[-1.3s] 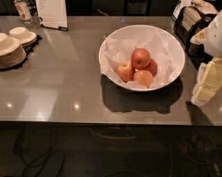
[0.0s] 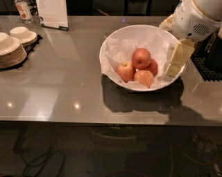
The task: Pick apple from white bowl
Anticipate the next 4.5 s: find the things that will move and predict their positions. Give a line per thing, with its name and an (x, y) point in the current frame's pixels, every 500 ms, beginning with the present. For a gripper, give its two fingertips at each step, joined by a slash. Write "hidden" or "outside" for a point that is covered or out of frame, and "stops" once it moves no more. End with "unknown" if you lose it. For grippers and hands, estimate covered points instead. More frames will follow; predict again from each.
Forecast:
red apple: (141, 58) (141, 58) (141, 58) (141, 58) (141, 58) (141, 58) (140, 57) (139, 56) (139, 56) (142, 47)
white robot gripper with yellow fingers: (166, 79)/(160, 27) (163, 77)/(159, 27) (161, 76)/(159, 27) (154, 73)/(154, 28) (147, 72)/(148, 32) (141, 75)/(142, 39) (137, 72)/(138, 45) (134, 68)/(136, 49) (135, 68)/(136, 49) (138, 61)/(138, 40)

